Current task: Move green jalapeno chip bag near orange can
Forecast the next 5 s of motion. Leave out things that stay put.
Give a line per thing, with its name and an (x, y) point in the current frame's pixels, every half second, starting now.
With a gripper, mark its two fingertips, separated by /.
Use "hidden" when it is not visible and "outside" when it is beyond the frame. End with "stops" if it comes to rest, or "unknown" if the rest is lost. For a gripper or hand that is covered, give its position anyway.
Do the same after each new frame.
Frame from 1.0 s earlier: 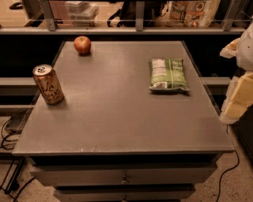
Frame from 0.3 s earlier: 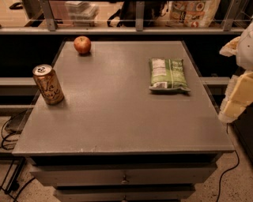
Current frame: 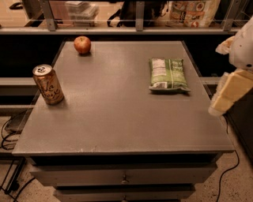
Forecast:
green jalapeno chip bag: (168, 75) (168, 75) (168, 75) (168, 75) (168, 75) (168, 75) (167, 76) (166, 77) (165, 77) (159, 65) (147, 57)
robot gripper: (214, 113)/(213, 102) (196, 100)/(197, 91) (192, 99)/(193, 89) (181, 94)/(183, 84) (171, 92)/(174, 82) (165, 93)/(168, 81) (162, 92)/(165, 79) (160, 89)/(164, 78) (160, 84)/(162, 79) (155, 71)/(157, 66) (145, 64)/(147, 60)

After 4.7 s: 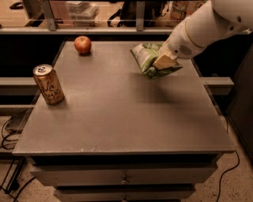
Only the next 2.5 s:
green jalapeno chip bag: (155, 60) (144, 56) (126, 62) (108, 73) (94, 83) (85, 89)
robot gripper: (151, 67)/(153, 62) (142, 63)/(144, 58) (126, 69)/(128, 65) (108, 80)/(110, 75) (94, 89)/(96, 84) (84, 95)/(86, 90)

